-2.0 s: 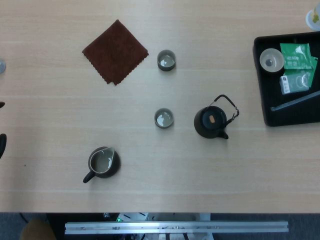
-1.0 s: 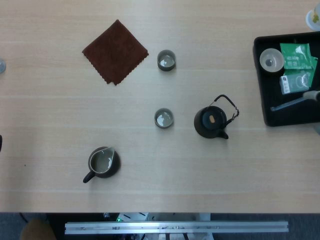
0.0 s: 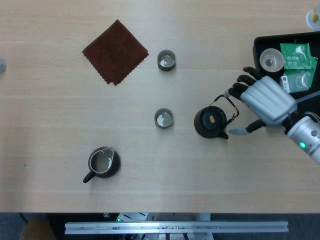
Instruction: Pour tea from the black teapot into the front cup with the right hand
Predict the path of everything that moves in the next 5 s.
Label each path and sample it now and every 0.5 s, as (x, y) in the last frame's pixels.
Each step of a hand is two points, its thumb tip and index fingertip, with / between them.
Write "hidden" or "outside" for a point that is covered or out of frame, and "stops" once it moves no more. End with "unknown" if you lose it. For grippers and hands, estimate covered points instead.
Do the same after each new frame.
black teapot: (212, 121) (212, 121) (212, 122) (215, 127) (217, 133) (216, 136) (216, 136) (216, 136) (213, 134) (211, 134) (208, 131)
right robot hand: (229, 131)/(225, 95) (217, 126)/(214, 93) (217, 128)/(214, 96) (228, 138)/(225, 107) (239, 155)/(234, 121) (240, 156)/(232, 121) (245, 148)/(229, 115) (241, 146)/(223, 117) (233, 150)/(213, 122) (233, 152)/(211, 125) (225, 141)/(205, 115)

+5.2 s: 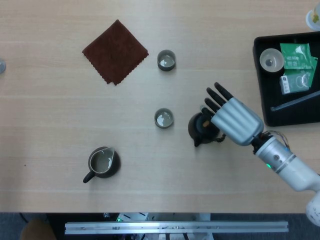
black teapot: (205, 128) (201, 127) (201, 126) (199, 125) (199, 125) (202, 122) (204, 120) (205, 119) (210, 119) (222, 117) (223, 116)
right robot hand: (218, 134)/(201, 107) (213, 130)/(194, 103) (205, 120)/(183, 92) (198, 127)/(174, 98) (184, 161)/(173, 129) (183, 163)/(175, 130) (186, 158)/(179, 125) (183, 155)/(177, 121) (184, 150)/(179, 118) (198, 138)/(197, 105) (202, 116)/(206, 82)

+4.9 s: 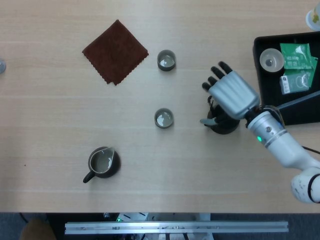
black teapot: (223, 116) (224, 117) (225, 119) (227, 123) (226, 124) (226, 125) (226, 125) (226, 125) (224, 123) (220, 116) (222, 108)
right robot hand: (200, 121)/(203, 87) (205, 116)/(210, 83) (206, 122)/(210, 91) (210, 126)/(216, 99) (214, 132)/(220, 104) (215, 138)/(219, 109) (214, 139)/(218, 111) (213, 136)/(218, 112) (208, 132)/(219, 111) (200, 124)/(220, 106) (203, 106)/(222, 96)

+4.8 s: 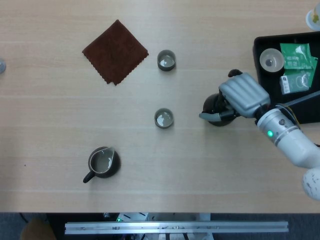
black teapot: (219, 109) (226, 106) (223, 103) (212, 102) (200, 99) (188, 96) (184, 94) (181, 94) (180, 93) stops
right robot hand: (199, 115)/(222, 100) (210, 92)/(222, 90) (208, 89)/(217, 88) (193, 93)/(201, 90) (180, 94)/(186, 92) (169, 96)/(173, 94) (164, 100)/(165, 98) (161, 102)/(161, 102) (158, 104)/(158, 104) stops

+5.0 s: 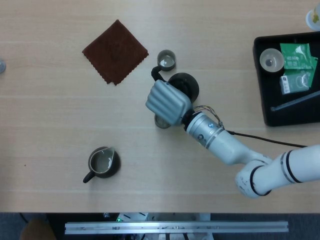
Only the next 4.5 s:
black teapot: (181, 91) (182, 96) (186, 106) (206, 104) (216, 104) stops
right robot hand: (158, 106)/(157, 106) (159, 106)/(159, 106) (166, 109)/(167, 106) (191, 102)/(198, 96) (204, 101)/(212, 92) (206, 105)/(214, 95) (207, 109)/(206, 92) (214, 103)/(206, 76) (287, 104)/(286, 75) outside

